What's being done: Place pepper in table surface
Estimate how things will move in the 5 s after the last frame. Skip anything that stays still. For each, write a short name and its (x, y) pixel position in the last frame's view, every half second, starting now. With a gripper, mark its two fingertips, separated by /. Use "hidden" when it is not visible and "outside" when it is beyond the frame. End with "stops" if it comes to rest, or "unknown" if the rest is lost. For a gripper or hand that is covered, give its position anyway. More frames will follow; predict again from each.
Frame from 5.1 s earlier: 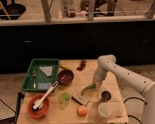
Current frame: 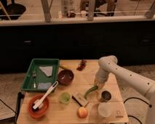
green pepper: (90, 91) (91, 91) (91, 91) (91, 92) (92, 92) (93, 92) (92, 92) (92, 92) (93, 93) stops
robot's right gripper: (98, 90)/(95, 87) (99, 91)/(96, 87) (99, 91)/(96, 87) (100, 91)/(96, 87) (100, 92)/(96, 87) (101, 92)/(97, 88) (103, 94)/(94, 84) (103, 94)/(92, 83) (104, 93)/(92, 82) (104, 92)/(93, 81) (105, 92)/(93, 81)

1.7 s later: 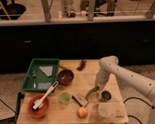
robot's right gripper: (100, 92)/(96, 87) (100, 92)/(96, 88) (101, 93)/(96, 87) (104, 94)/(93, 83) (103, 93)/(92, 82) (104, 92)/(92, 81) stops

